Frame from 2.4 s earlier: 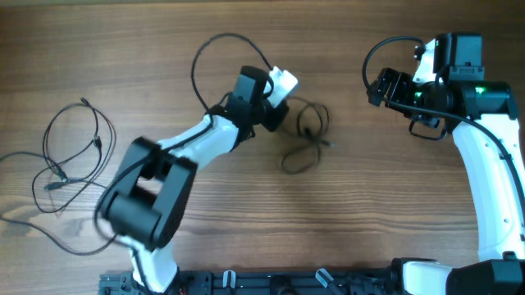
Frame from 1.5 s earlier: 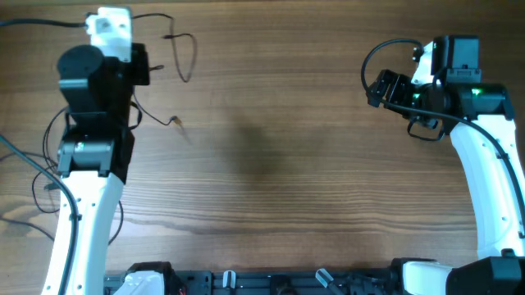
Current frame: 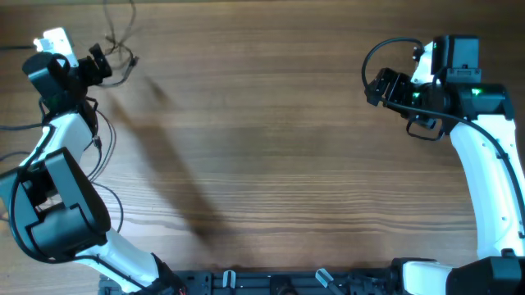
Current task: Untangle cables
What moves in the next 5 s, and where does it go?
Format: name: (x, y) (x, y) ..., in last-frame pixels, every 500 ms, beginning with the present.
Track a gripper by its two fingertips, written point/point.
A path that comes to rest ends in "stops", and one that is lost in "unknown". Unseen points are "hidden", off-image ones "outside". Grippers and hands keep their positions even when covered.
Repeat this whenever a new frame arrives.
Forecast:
robot's left gripper: (61, 57)/(101, 48) (92, 107)/(124, 91) (164, 122)/(202, 117) (211, 128)/(249, 135) (211, 128)/(249, 135) (209, 124)/(248, 132) (223, 129)/(258, 148) (209, 148)/(244, 173) (181, 157)/(218, 170) (145, 157)/(184, 155) (136, 159)/(176, 154)

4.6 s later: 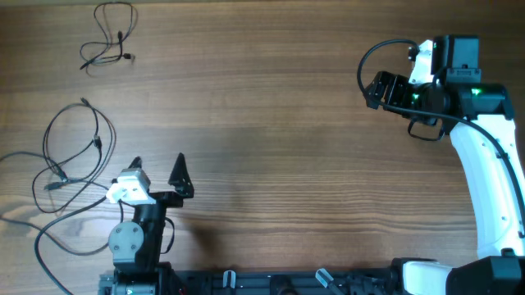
robot's right gripper: (366, 92)/(405, 104) (366, 92)/(405, 104) (366, 92)/(405, 104) (366, 92)/(405, 104) (367, 107)/(405, 118) (367, 133)/(398, 142) (375, 148)/(408, 156) (380, 150)/(425, 148) (374, 152)/(421, 147) stops

